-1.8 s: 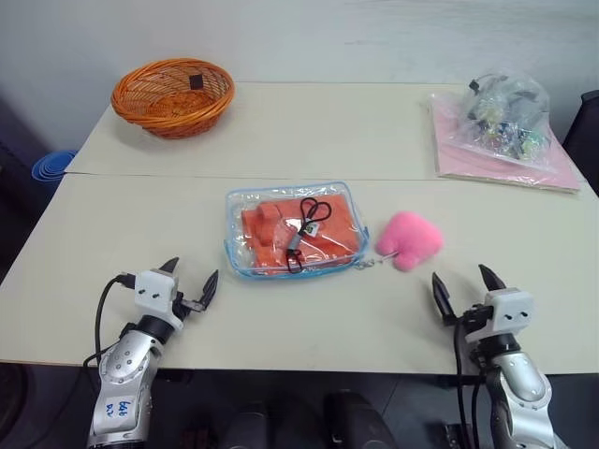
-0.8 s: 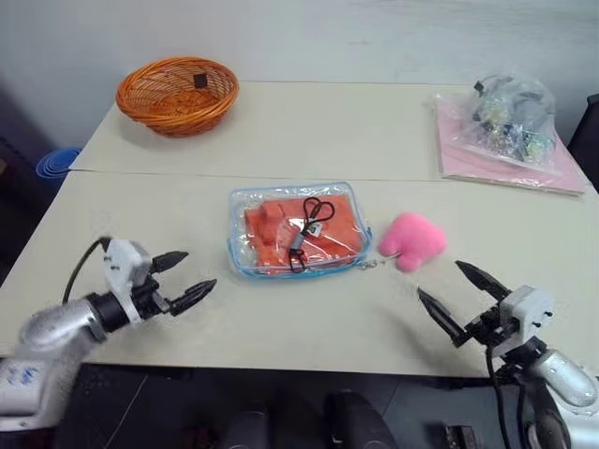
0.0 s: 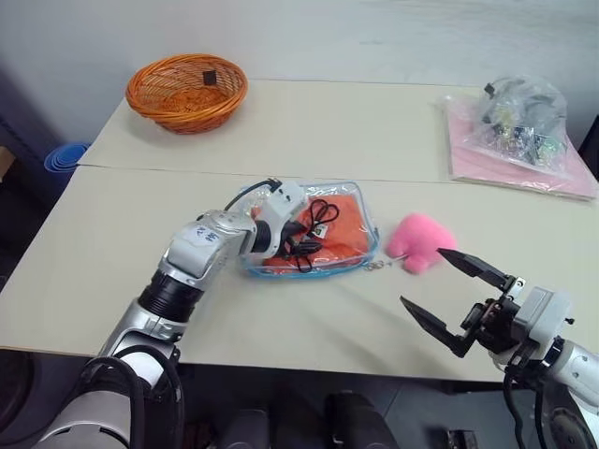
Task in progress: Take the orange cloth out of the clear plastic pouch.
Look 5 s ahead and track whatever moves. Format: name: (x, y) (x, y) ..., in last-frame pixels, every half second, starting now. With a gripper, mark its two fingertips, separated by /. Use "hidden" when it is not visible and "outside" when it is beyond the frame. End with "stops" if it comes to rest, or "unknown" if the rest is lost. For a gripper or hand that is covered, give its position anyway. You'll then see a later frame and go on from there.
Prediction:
black coiled cable: (316, 232) (202, 217) (122, 223) (107, 246) stops
clear plastic pouch with blue trim: (304, 231) (301, 231) (301, 231) (301, 231) (299, 231) (299, 231) (298, 231) (303, 229) (333, 244) (338, 257) (331, 262)
orange cloth: (310, 233) (307, 232) (306, 232) (307, 232) (305, 232) (305, 232) (304, 232) (308, 230) (337, 244) (343, 257) (335, 262)
pink plush keychain: (421, 242) (417, 242) (416, 242) (417, 242) (415, 241) (410, 239) (405, 237) (407, 238) (438, 250) (447, 262) (441, 272)
left gripper: (308, 227)/(323, 246) (203, 210)/(211, 219) (122, 204)/(137, 211) (150, 223)/(173, 247) (251, 239)/(257, 285) (253, 244)/(261, 289) (247, 244)/(257, 287) (258, 254)/(263, 277) (291, 279)/(291, 287) (292, 278)/(290, 297) (282, 271)/(277, 303)
right gripper: (400, 297)/(436, 250) (371, 283)/(405, 233) (359, 280)/(390, 229) (390, 288)/(416, 242) (429, 277)/(450, 239) (435, 265)/(451, 234) (432, 287)/(446, 248) (424, 328)/(442, 278) (428, 347)/(450, 297) (447, 313)/(475, 271) (456, 267)/(485, 233)

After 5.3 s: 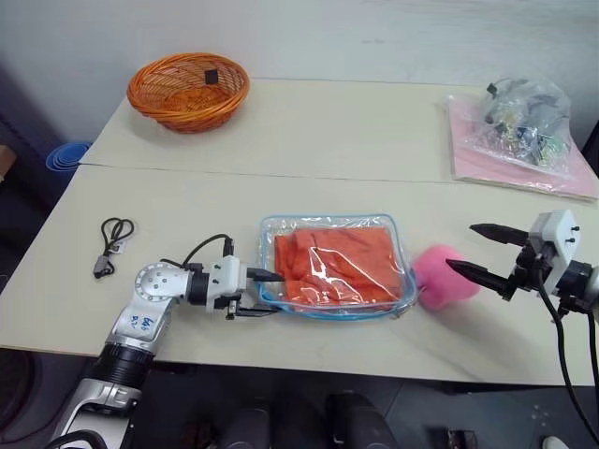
clear plastic pouch with blue trim: (335, 267) (344, 254) (348, 243) (344, 242) (340, 243) (336, 243) (335, 243) (333, 243) (332, 242) (331, 239) (331, 237)
orange cloth: (339, 267) (348, 254) (353, 244) (348, 243) (344, 244) (341, 244) (339, 244) (338, 243) (337, 242) stops
pink plush keychain: (445, 277) (451, 278) (452, 277) (447, 273) (441, 273) (422, 280) (395, 290) (368, 299) (370, 302) (381, 305) (377, 302)
left gripper: (285, 279)/(281, 311) (282, 268)/(280, 310) (275, 259)/(275, 306) (279, 250)/(280, 299) (289, 257)/(292, 304) (293, 261)/(296, 309) (293, 263)/(296, 310) (292, 265)/(295, 311) (318, 271)/(319, 313) (362, 277)/(360, 314) (372, 282)/(371, 306)
right gripper: (446, 260)/(469, 226) (460, 282)/(485, 246) (465, 296)/(493, 260) (454, 285)/(477, 265) (454, 284)/(467, 272) (446, 289)/(455, 268) (432, 290)/(439, 257) (418, 291)/(423, 245) (395, 283)/(394, 250) (391, 273)/(389, 257) (389, 267)/(386, 261)

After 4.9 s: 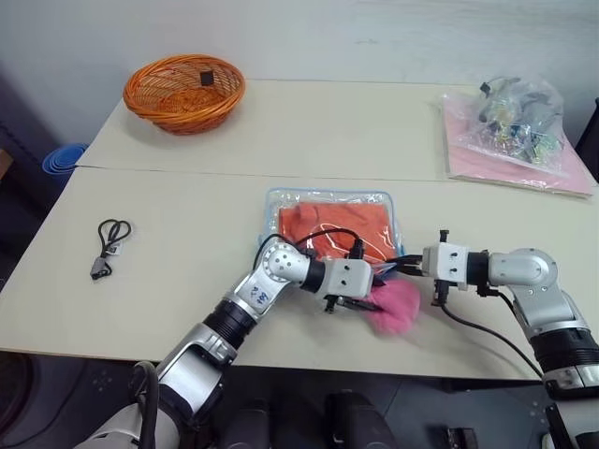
clear plastic pouch with blue trim: (330, 238) (334, 233) (338, 228) (337, 233) (340, 233) (336, 233) (341, 229) (345, 226) stops
orange cloth: (336, 239) (338, 234) (343, 230) (342, 235) (343, 236) (341, 236) (344, 232) stops
pink plush keychain: (388, 305) (329, 291) (235, 267) (221, 251) (234, 254) (231, 254) (234, 254) (236, 254) stops
left gripper: (386, 283)/(384, 310) (315, 277)/(317, 289) (222, 257)/(226, 268) (205, 244)/(215, 260) (180, 217)/(188, 256) (319, 238)/(314, 285) (329, 249)/(323, 262) (330, 245)/(327, 252) (320, 242)/(318, 263) (312, 239)/(308, 278) (317, 237)/(314, 264)
right gripper: (388, 268)/(386, 261) (391, 267)/(388, 260) (395, 266)/(392, 260) (403, 266)/(401, 253) (445, 315)/(461, 266) (401, 337)/(424, 290) (387, 328)/(413, 282) (370, 321)/(395, 273) (366, 316)/(391, 270) (373, 321)/(401, 275) (375, 319)/(401, 273)

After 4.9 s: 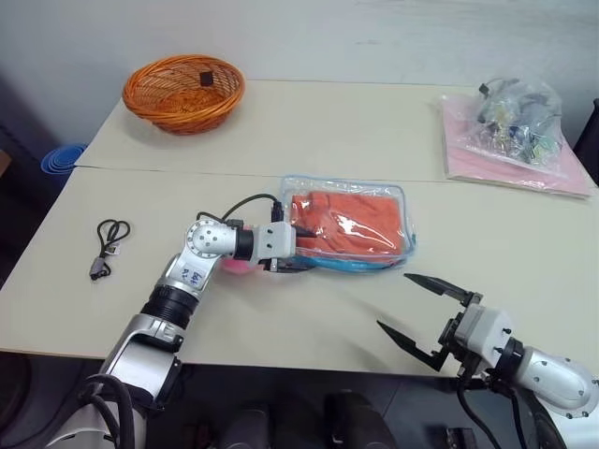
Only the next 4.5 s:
orange cloth: (346, 228) (346, 229) (357, 229) (355, 228) (358, 237) (368, 259) (468, 240) (515, 258) (517, 277) (518, 279)
pink plush keychain: (239, 251) (241, 251) (253, 256) (253, 254) (254, 253) (256, 253) (253, 257) (248, 261) stops
left gripper: (317, 235)/(314, 268) (315, 244)/(314, 252) (334, 224)/(335, 230) (333, 230)/(333, 237) (332, 230)/(333, 236) (332, 224)/(334, 228) (326, 234)/(327, 238) (320, 243)/(322, 248) (270, 253)/(273, 283) (223, 270)/(226, 316)
right gripper: (376, 320)/(403, 274) (369, 314)/(394, 268) (327, 290)/(348, 249) (343, 272)/(358, 247) (354, 264)/(365, 249) (369, 266)/(378, 254) (502, 234)/(505, 225) (537, 280)/(545, 269) (492, 335)/(507, 302) (446, 358)/(461, 305)

